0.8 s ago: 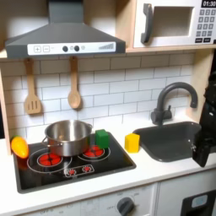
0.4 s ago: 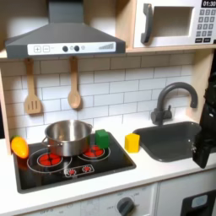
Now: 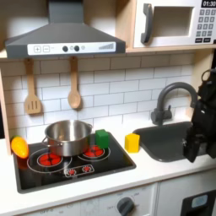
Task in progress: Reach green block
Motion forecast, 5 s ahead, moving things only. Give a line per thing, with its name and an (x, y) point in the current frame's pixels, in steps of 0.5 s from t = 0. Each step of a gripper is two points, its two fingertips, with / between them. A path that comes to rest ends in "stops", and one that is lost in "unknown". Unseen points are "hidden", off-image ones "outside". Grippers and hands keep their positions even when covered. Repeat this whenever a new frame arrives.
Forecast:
gripper: (191, 159)/(209, 154) (177, 155)/(195, 152) (167, 152)/(184, 148) (155, 148)/(172, 144) (142, 143)/(158, 139) (133, 139)/(149, 135) (124, 135)/(140, 130) (116, 130)/(132, 126) (107, 129)/(122, 125) (97, 127)/(112, 124) (94, 129)/(110, 126)

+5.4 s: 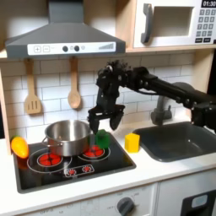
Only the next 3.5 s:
gripper: (94, 130)/(110, 127) (94, 132)/(110, 129) (98, 134)/(113, 131) (97, 135)/(112, 131) (97, 136)/(112, 132) (96, 139)/(111, 136) (95, 141)/(109, 138) (93, 142)/(107, 138)

